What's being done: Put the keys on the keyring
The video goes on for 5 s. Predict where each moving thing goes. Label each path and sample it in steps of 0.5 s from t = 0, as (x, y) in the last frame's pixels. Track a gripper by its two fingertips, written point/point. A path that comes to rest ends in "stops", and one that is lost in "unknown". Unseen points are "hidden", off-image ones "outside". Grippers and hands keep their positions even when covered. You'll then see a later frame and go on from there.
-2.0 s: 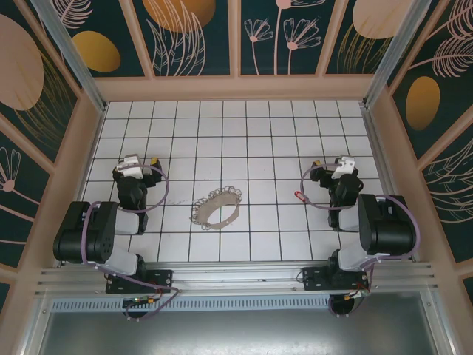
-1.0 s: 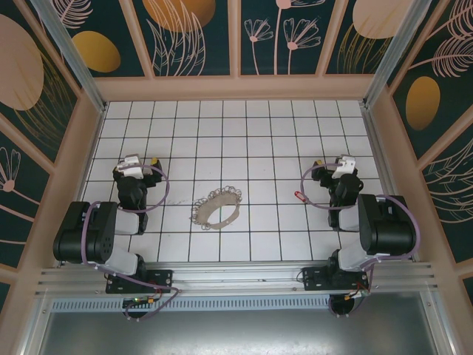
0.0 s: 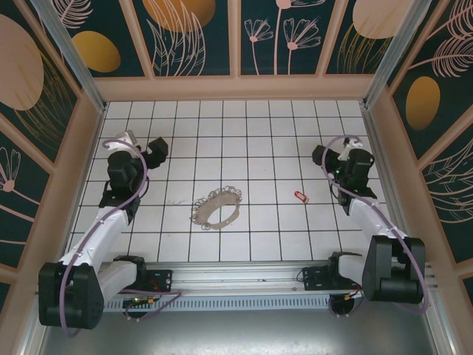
metal keyring plate with small rings: (217, 208) (217, 208) (217, 208) (217, 208) (217, 208) (217, 208) (217, 208) (217, 208) (219, 207) (226, 205) (230, 207)
robot's left gripper: (140, 147)/(160, 139) (191, 168)/(205, 167) (216, 190)/(226, 193) (231, 201)/(237, 204) (234, 200)/(239, 203) (236, 201)/(242, 204) (237, 203)/(243, 206) (236, 205)/(241, 207) (238, 204)/(241, 205) (242, 199)/(242, 199) (245, 194)/(245, 195)
robot's right gripper: (318, 147)/(334, 154) (279, 165)/(293, 168) (275, 169)/(290, 172) (273, 165)/(287, 169) (275, 161)/(289, 165) (275, 162)/(290, 166) (275, 162)/(289, 166) (275, 162)/(289, 166) (275, 162)/(289, 166) (275, 163)/(288, 167) (269, 171)/(280, 172)

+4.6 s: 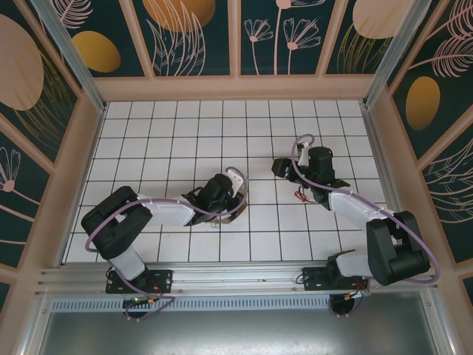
robot's left gripper: (243, 196)/(244, 196) (245, 195)/(245, 195) (252, 196)/(253, 196) (250, 195)/(254, 199) (250, 206)/(254, 211) (252, 206)/(257, 211) (254, 211)/(257, 215) (256, 211)/(257, 213) (258, 211)/(258, 212) (258, 209)/(259, 209) (258, 193)/(264, 202)
robot's right gripper: (274, 164)/(287, 167) (269, 175)/(278, 175) (267, 182)/(273, 179) (273, 183)/(282, 183) (276, 183)/(287, 186) (276, 184)/(287, 187) (277, 184)/(288, 187) (277, 184)/(288, 187) (277, 184)/(288, 187) (277, 180)/(287, 183) (277, 173)/(287, 176)

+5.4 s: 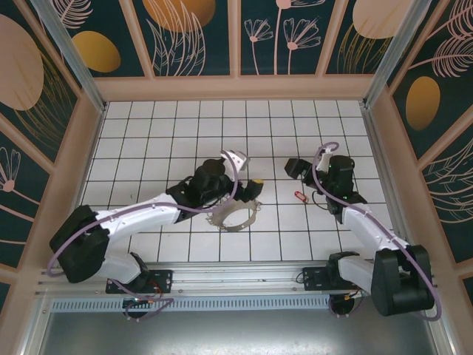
metal keyring plate with small rings: (234, 212) (234, 212) (234, 212) (234, 212) (234, 212) (234, 212) (234, 212) (234, 212) (235, 209) (238, 207) (244, 201)
robot's left gripper: (240, 166)/(260, 181) (232, 134)/(254, 140) (254, 134)/(255, 134) (241, 185)/(256, 197) (249, 199)/(257, 207) (251, 203)/(258, 211) (252, 204)/(258, 211) (254, 205)/(260, 211) (254, 207)/(258, 212) (256, 209)/(256, 209) (260, 191)/(260, 192)
robot's right gripper: (287, 162)/(304, 169) (296, 155)/(314, 165) (296, 158)/(313, 168) (295, 170)/(312, 180) (295, 172)/(311, 183) (294, 172)/(311, 182) (294, 172)/(311, 183) (294, 172)/(311, 183) (294, 174)/(311, 184) (294, 174)/(310, 184) (287, 169)/(296, 172)

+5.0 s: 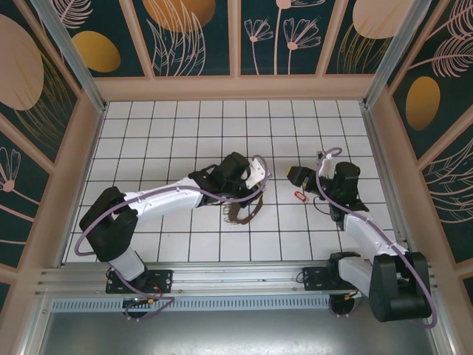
metal keyring plate with small rings: (244, 201) (280, 172) (263, 165) (264, 165) (266, 168) (269, 171) (265, 172) (263, 168) stops
robot's left gripper: (260, 191)/(260, 191) (264, 154)/(264, 154) (264, 147)/(264, 147) (265, 147)/(265, 148) (266, 150)/(266, 151) (267, 151)/(267, 151) (263, 148)/(263, 148) stops
robot's right gripper: (287, 169)/(296, 172) (285, 152)/(290, 151) (275, 143)/(278, 141) (277, 146)/(279, 141) (276, 148)/(277, 144) (273, 148)/(274, 145) (269, 147)/(270, 145) (265, 148)/(265, 145) (271, 144)/(272, 141) (268, 145)/(270, 142) (266, 149)/(267, 146)

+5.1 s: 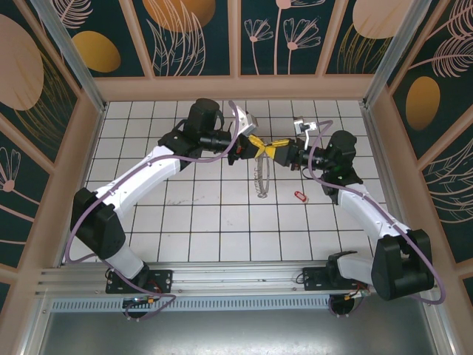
metal keyring plate with small rings: (262, 170) (262, 164) (256, 154) (259, 145) (260, 136) (261, 135) (260, 141) (257, 141) (257, 142) (256, 143) (258, 146)
robot's left gripper: (263, 147)/(263, 148) (262, 142)/(263, 145) (236, 108)/(254, 121) (248, 113)/(252, 117) (250, 114)/(253, 117) (254, 119)/(255, 122) (255, 121)/(256, 124) (256, 121)/(256, 123) (255, 119)/(256, 122) (255, 119)/(255, 119) (257, 127)/(257, 127)
robot's right gripper: (266, 149)/(267, 147) (266, 145)/(266, 145) (264, 133)/(264, 133) (264, 120)/(264, 120) (265, 117)/(265, 117) (265, 117)/(265, 117) (262, 119)/(262, 118) (260, 119)/(260, 119) (259, 120)/(259, 120) (258, 120)/(259, 119) (271, 119)/(272, 115)

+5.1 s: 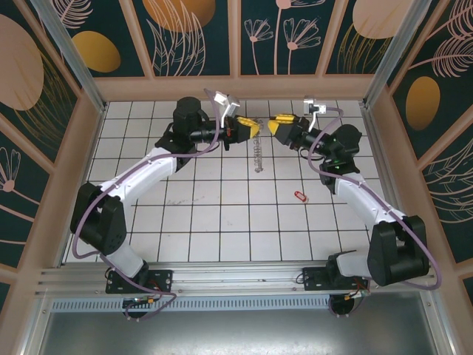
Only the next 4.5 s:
metal keyring plate with small rings: (258, 146) (256, 155) (257, 159) (257, 156) (258, 152) (260, 149) (262, 145) (263, 143) (265, 142) (267, 139)
robot's left gripper: (257, 127)/(257, 127) (258, 131)/(258, 132) (258, 132)/(258, 133) (258, 131)/(258, 131) (253, 127)/(254, 133) (253, 123)/(254, 129) (252, 124)/(252, 129) (248, 116)/(248, 120) (251, 114)/(251, 118) (257, 115)/(257, 119)
robot's right gripper: (269, 122)/(271, 118) (265, 131)/(267, 126) (261, 133)/(262, 131) (262, 131)/(262, 131) (266, 126)/(266, 126) (263, 126)/(263, 126) (265, 123)/(265, 123) (268, 121)/(268, 121) (273, 115)/(273, 115) (273, 112)/(273, 112)

